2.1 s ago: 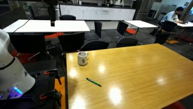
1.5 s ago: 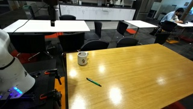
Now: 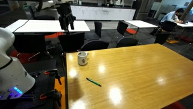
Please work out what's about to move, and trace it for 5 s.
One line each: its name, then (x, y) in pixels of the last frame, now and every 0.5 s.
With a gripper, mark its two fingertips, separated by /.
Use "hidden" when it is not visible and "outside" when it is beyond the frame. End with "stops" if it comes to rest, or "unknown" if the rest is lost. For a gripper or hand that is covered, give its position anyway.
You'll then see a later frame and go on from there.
gripper: (69, 35)/(73, 30) (69, 42)/(75, 36) (72, 48)/(80, 41) (76, 55)/(84, 48) (79, 62)/(87, 56) (79, 66)/(87, 60) (79, 66)/(87, 60) (78, 69)/(86, 63) (77, 73)/(86, 68) (77, 77)/(86, 72) (81, 80)/(90, 74)

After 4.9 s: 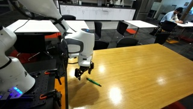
green pen: (94, 82) (94, 82) (94, 82) (94, 82) (94, 82) (94, 82) (95, 80) (94, 73) (92, 67) (89, 62) (88, 60)
gripper: (80, 79)/(89, 74) (84, 80)/(92, 75) (86, 81)/(94, 75) (88, 82)/(96, 76) (91, 83)/(96, 78) (94, 82)/(95, 81) (94, 80)/(95, 80) (94, 74)/(95, 73) (91, 68)/(92, 67) (89, 63)/(90, 62) (87, 59)/(87, 58)

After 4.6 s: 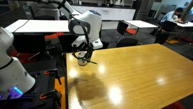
green pen: (89, 61) (87, 59) (86, 57) (84, 55) (86, 55) (88, 56) (92, 58) (96, 55) (98, 53) (98, 51) (95, 50)
gripper: (89, 62)/(89, 61) (86, 58)/(86, 58) (84, 56)/(84, 55) (84, 56)/(84, 55) (84, 56)/(84, 55) (88, 57)/(88, 57) (92, 59)/(92, 58) (97, 56)/(96, 56) (99, 53)/(100, 53) (98, 51)/(98, 51) (95, 50)/(96, 50)

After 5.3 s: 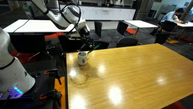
green pen: (93, 49) (91, 48) (89, 47) (88, 47) (88, 47) (86, 46) (85, 46) (85, 48) (84, 50) (84, 55) (84, 57)
gripper: (94, 50)/(94, 49) (91, 49)/(92, 49) (89, 48)/(90, 47) (88, 47)/(89, 47) (88, 47)/(89, 47) (86, 46)/(87, 46) (85, 47)/(85, 46) (85, 49)/(86, 49) (85, 50)/(86, 50) (84, 50)/(86, 49) (82, 50)/(87, 48)

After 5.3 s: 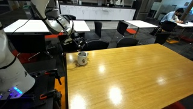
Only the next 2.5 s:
gripper: (82, 48)/(87, 46) (87, 46)/(91, 43) (92, 46)/(94, 42) (93, 47)/(92, 42) (89, 50)/(88, 44) (86, 44)/(84, 37)

